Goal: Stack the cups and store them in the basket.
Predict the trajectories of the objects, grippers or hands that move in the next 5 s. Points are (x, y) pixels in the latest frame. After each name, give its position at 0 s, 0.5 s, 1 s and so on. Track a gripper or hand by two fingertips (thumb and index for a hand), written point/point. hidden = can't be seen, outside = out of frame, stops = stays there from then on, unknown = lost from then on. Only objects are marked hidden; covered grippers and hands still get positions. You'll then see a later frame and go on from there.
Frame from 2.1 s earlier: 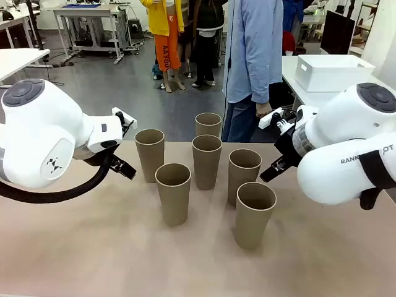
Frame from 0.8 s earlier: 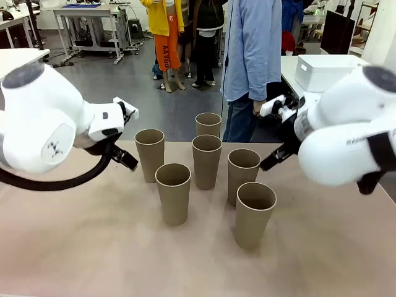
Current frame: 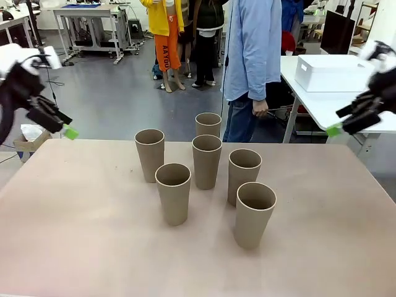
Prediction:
hand on the left: (267, 112)/(264, 114) (267, 112)/(263, 114) (265, 112)/(262, 114) (265, 112)/(261, 114) (265, 112)/(261, 114) (248, 111)/(244, 112) (226, 109)/(223, 110) (205, 118)/(201, 118) (184, 128)/(181, 128) (171, 132)/(167, 131) (169, 135)/(165, 134)
hand on the right: outside outside outside outside outside outside (259, 99)/(261, 98) (254, 108)/(256, 108) (248, 119)/(251, 119) (243, 127)/(246, 126) (244, 132)/(247, 131)
robot's left gripper: (78, 137)/(73, 123) (41, 142)/(42, 126) (34, 150)/(38, 133) stops
robot's right gripper: (335, 116)/(324, 132) (365, 123)/(362, 140) (370, 135)/(369, 150) (371, 138)/(371, 153) (372, 141)/(371, 156) stops

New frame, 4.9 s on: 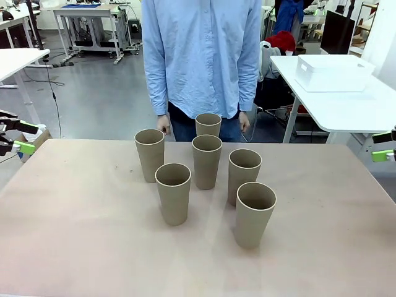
hand on the right: (243, 131)/(246, 130) (249, 137)/(252, 136) (243, 139)/(247, 139) (245, 141)/(249, 140) (243, 141)/(247, 140) (243, 140)/(247, 139) (243, 140)/(247, 139) stops
robot's left gripper: (33, 149)/(37, 130) (33, 149)/(37, 130) (33, 149)/(37, 130) (34, 149)/(38, 130) (67, 147)/(74, 131) (92, 161)/(102, 145) (97, 164)/(107, 148) (107, 163)/(114, 149) (118, 166)/(124, 151) (124, 166)/(131, 151) (128, 164)/(135, 148)
robot's right gripper: (372, 141)/(372, 156) (372, 141)/(372, 156) (372, 141)/(372, 156) (371, 141)/(371, 156) (333, 149)/(343, 165) (302, 182)/(318, 203) (299, 184)/(313, 205) (289, 185)/(301, 206) (272, 197)/(284, 221) (258, 197)/(272, 223) (252, 202)/(268, 229)

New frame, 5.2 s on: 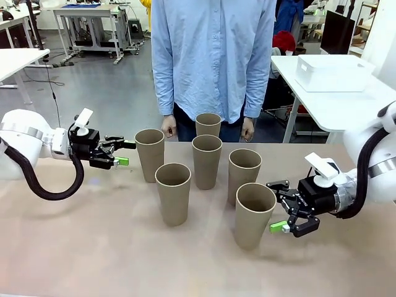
robot's left gripper: (129, 162)/(136, 146) (132, 164)/(139, 148) (137, 165)/(144, 149) (142, 164)/(149, 148) (149, 168)/(156, 153) (152, 169)/(159, 153) (157, 168)/(163, 153) (161, 171)/(168, 155) (161, 168)/(168, 152) (166, 165)/(170, 155) (163, 167)/(168, 153)
robot's right gripper: (252, 202)/(268, 229) (251, 199)/(266, 224) (249, 206)/(266, 229) (248, 209)/(268, 232) (245, 210)/(265, 233) (237, 208)/(255, 231) (230, 210)/(248, 233) (228, 210)/(246, 233) (227, 209)/(245, 232) (227, 214)/(239, 229) (227, 211)/(242, 231)

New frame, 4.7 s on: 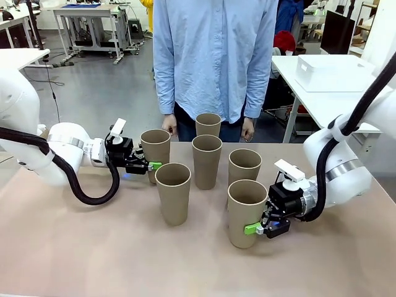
tan cup: (156, 156) (155, 156) (147, 147) (109, 147) (84, 150) (79, 153) (83, 157) (87, 159) stops
tan cup: (246, 213) (246, 213) (257, 200) (307, 165) (326, 154) (327, 157) (321, 165) (317, 171) stops
tan cup: (208, 137) (208, 137) (208, 137) (208, 137) (208, 137) (208, 137) (208, 137) (208, 137) (208, 137) (208, 137) (197, 128)
tan cup: (243, 177) (243, 177) (243, 177) (243, 177) (243, 177) (243, 177) (243, 177) (243, 177) (243, 177) (243, 177) (251, 165)
hand on the left: (176, 135)/(172, 134) (176, 135)/(171, 134) (175, 134)/(171, 133) (174, 134)/(170, 133) (175, 135)/(170, 133) (175, 135)/(171, 134) (175, 135)/(171, 134) (178, 133)/(173, 132) (193, 124)/(187, 126) (208, 115)/(200, 120) (211, 101)/(201, 106)
hand on the right: (242, 137)/(246, 137) (242, 137)/(246, 137) (241, 137)/(245, 137) (241, 137)/(245, 137) (241, 137)/(245, 136) (241, 137)/(245, 136) (241, 137)/(245, 136) (241, 136)/(245, 136) (239, 135)/(243, 137) (237, 133)/(241, 137) (243, 121)/(250, 126)
robot's left gripper: (165, 165)/(169, 155) (163, 167)/(168, 153) (155, 158)/(160, 144) (118, 157)/(129, 142) (81, 161)/(96, 143) (83, 171)/(99, 151) (90, 175)/(105, 155) stops
robot's right gripper: (227, 213)/(239, 229) (227, 211)/(242, 231) (237, 197)/(252, 218) (280, 162)/(295, 183) (309, 143)/(322, 162) (305, 155)/(318, 172) (298, 164)/(309, 182) stops

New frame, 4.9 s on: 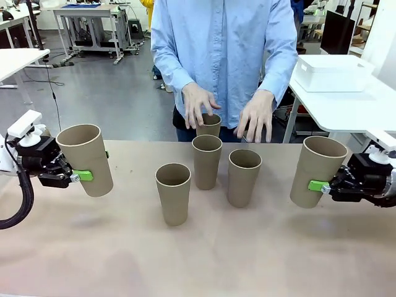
tan cup: (208, 137) (155, 91) (102, 46) (85, 71) (76, 114) (77, 131) (79, 140) stops
tan cup: (243, 177) (285, 119) (326, 61) (332, 86) (329, 132) (327, 147) (325, 153) stops
tan cup: (174, 194) (174, 194) (174, 194) (174, 194) (174, 194) (174, 194) (174, 191) (148, 155) (50, 54) (61, 85) (71, 119)
tan cup: (207, 161) (207, 161) (207, 161) (207, 161) (207, 161) (207, 161) (210, 158) (245, 128) (342, 68) (340, 106) (333, 132)
hand on the left: (220, 108)/(211, 115) (172, 76)/(159, 70) (125, 44)/(106, 25) (107, 66)/(74, 49) (98, 103)/(47, 91) (142, 133)/(109, 135) (188, 154)/(178, 171) (165, 125)/(151, 139) (78, 36)/(20, 15) (82, 66)/(25, 48) (92, 93)/(41, 91)
hand on the right: (235, 132)/(239, 138) (275, 80)/(294, 78) (315, 29)/(348, 17) (320, 56)/(359, 49) (315, 104)/(359, 104) (256, 125)/(277, 131) (200, 134)/(198, 144) (235, 104)/(242, 112) (321, 45)/(368, 27) (317, 83)/(362, 74) (314, 96)/(351, 98)

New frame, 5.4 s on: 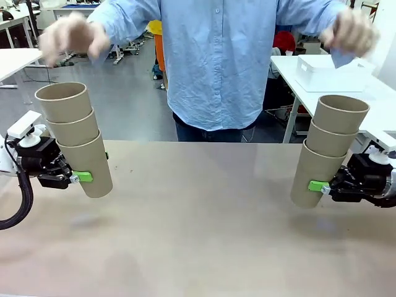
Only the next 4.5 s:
hand on the left: (93, 56)/(53, 62) (158, 45)/(151, 50) (163, 91)/(157, 92) (167, 129)/(163, 126) (171, 131)/(167, 129) (168, 135)/(164, 133) (169, 135)/(165, 135) (170, 131)/(165, 129) (174, 131)/(170, 129) (189, 135)/(185, 136)
hand on the right: (325, 46)/(337, 46) (293, 77)/(299, 76) (268, 109)/(273, 107) (247, 134)/(251, 131) (241, 132)/(245, 130) (245, 129)/(249, 128) (247, 131)/(251, 130) (240, 131)/(244, 129) (239, 126)/(243, 125) (243, 114)/(246, 112)

